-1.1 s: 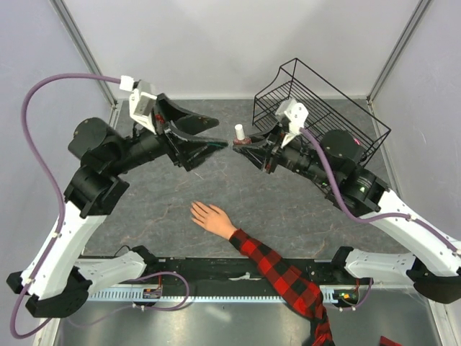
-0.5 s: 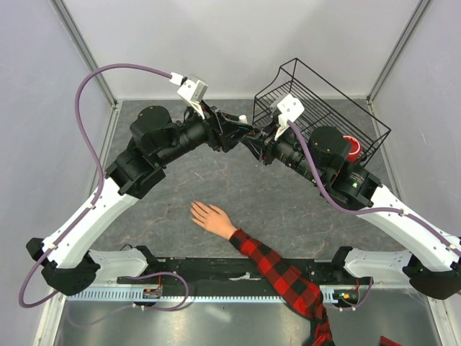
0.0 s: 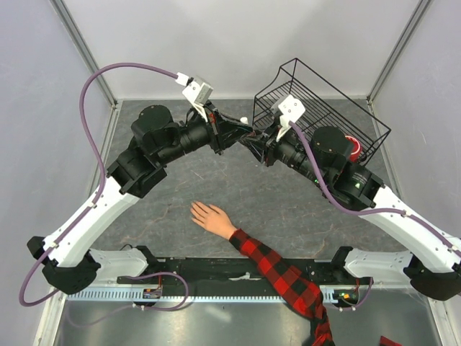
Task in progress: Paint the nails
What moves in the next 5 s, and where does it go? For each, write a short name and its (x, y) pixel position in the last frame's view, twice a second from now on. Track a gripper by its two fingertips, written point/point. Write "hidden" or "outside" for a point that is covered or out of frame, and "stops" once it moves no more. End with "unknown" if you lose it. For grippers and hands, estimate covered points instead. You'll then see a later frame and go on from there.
nail polish bottle with white cap: (247, 129) (243, 175) (246, 154) (249, 130) (249, 131) (251, 156) (242, 170) (242, 138) (244, 132) (244, 136) (238, 172)
robot's left gripper: (251, 127)/(251, 127) (247, 173)/(246, 174) (227, 128)/(231, 149) (232, 118)/(244, 129) (244, 117)/(254, 124) (257, 156)/(257, 156) (252, 163)/(245, 181) (225, 123)/(233, 138) (237, 121)/(246, 129) (247, 126)/(247, 126) (238, 172)/(238, 172)
robot's right gripper: (241, 137)/(245, 132) (237, 187)/(237, 179) (241, 159)/(244, 153) (243, 138)/(248, 133) (244, 137)/(248, 132) (244, 170)/(245, 163) (236, 193)/(234, 186) (236, 143)/(240, 138) (239, 140)/(243, 136) (238, 141)/(243, 136) (232, 190)/(230, 183)

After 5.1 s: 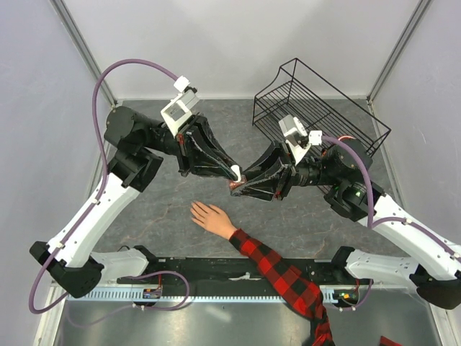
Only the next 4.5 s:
nail polish bottle with white cap: (237, 178) (239, 158) (238, 145) (238, 145) (236, 145) (223, 136) hidden hidden hidden hidden
robot's left gripper: (238, 172)/(238, 172) (233, 139)/(233, 160) (230, 128)/(236, 137) (235, 133)/(239, 138) (239, 137)/(239, 137) (217, 123)/(217, 123) (204, 131)/(204, 131) (209, 146)/(209, 146) (208, 148)/(208, 148) (203, 151)/(211, 148)
robot's right gripper: (232, 191)/(230, 184) (234, 167)/(235, 160) (234, 153)/(237, 147) (234, 153)/(237, 147) (234, 154)/(238, 147) (244, 168)/(266, 149) (262, 183)/(284, 169) (264, 183)/(287, 169) stops

